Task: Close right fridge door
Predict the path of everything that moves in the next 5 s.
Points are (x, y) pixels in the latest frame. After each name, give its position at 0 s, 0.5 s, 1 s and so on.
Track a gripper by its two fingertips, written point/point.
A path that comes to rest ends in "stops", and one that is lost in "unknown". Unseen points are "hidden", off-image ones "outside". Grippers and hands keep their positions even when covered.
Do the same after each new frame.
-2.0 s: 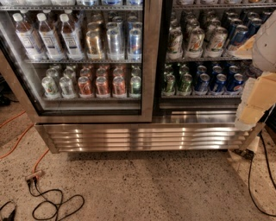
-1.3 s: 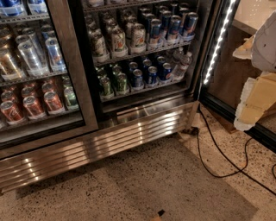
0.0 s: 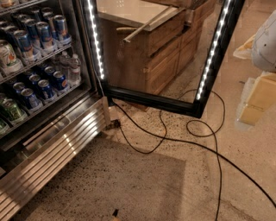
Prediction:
steel-framed glass fridge door: (160, 53) (160, 53) (160, 53) (160, 53) (160, 53) (160, 53) (161, 53) (162, 55) (162, 56) (140, 58) (115, 61)
robot gripper: (235, 54)/(242, 128) (249, 48)/(249, 121) (274, 43)/(271, 114) outside outside outside outside outside (248, 74)/(249, 79) stops

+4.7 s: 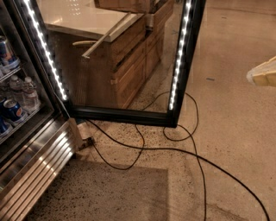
steel-framed glass fridge door: (116, 58) (115, 63) (115, 68) stops
robot gripper: (249, 74)/(249, 79) (249, 75)/(249, 80) (248, 75)/(249, 80) (253, 69)/(253, 74) (260, 59)/(261, 64) (270, 47)/(271, 51) (272, 49)/(273, 54) (261, 52)/(261, 57) (249, 56)/(250, 61) (239, 55)/(240, 60) (232, 47)/(233, 51)

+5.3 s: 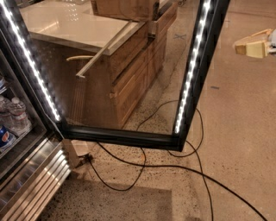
steel-framed glass fridge door: (115, 68) (115, 68) (115, 68) (115, 68) (115, 68) (115, 68) (115, 69) (126, 69) (159, 67) (160, 69) (161, 70)
robot gripper: (235, 44)/(236, 49) (233, 44)/(235, 48) (230, 46)/(231, 50) (217, 51)/(218, 56) (212, 54)/(213, 58) (206, 56)/(207, 60) (199, 58)/(200, 62) (191, 60)/(192, 64) (189, 61)/(189, 65) (180, 64)/(181, 69) (175, 65)/(176, 69)

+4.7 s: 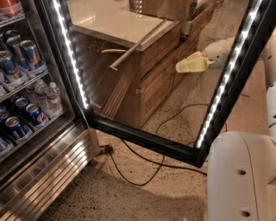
steel-framed glass fridge door: (160, 70) (161, 70) (161, 71) (158, 71) (151, 69) (151, 69) (167, 70) (173, 71) (161, 71) (149, 71) (157, 70)
robot gripper: (178, 66)/(179, 70) (174, 64)/(175, 68) (170, 63)/(171, 67) (167, 62)/(168, 66) (165, 63)/(166, 67) (164, 64)/(165, 68) (163, 64)/(164, 68) (163, 64)/(164, 68) (165, 65)/(165, 69) stops

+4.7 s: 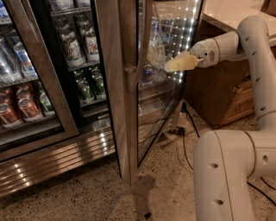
steel-framed glass fridge door: (145, 71) (163, 69) (180, 66) (192, 65) stops
robot gripper: (166, 66)/(167, 70) (166, 65)/(167, 69) (167, 64)/(168, 68) (167, 63)/(168, 67) (167, 63)/(168, 67) (166, 63)/(167, 67) (167, 64)/(168, 68) (167, 64)/(167, 68) (166, 63)/(166, 66) (167, 60)/(168, 64) (175, 53)/(176, 57)

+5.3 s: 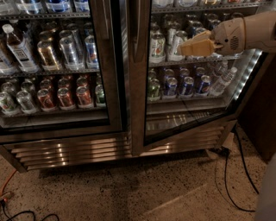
steel-framed glass fridge door: (195, 67) (197, 70) (203, 73) (209, 75) (208, 76) (208, 76) (208, 76) (208, 76) (207, 79) stops
robot gripper: (179, 47)/(180, 52) (181, 46)/(182, 51) (181, 47)/(182, 52) (180, 49)/(181, 53) (180, 48)/(181, 53) (178, 49)/(180, 54) (176, 49)/(177, 54) (175, 49)/(176, 54) (175, 47)/(176, 52) (175, 52)/(176, 57) (184, 54)/(185, 59)

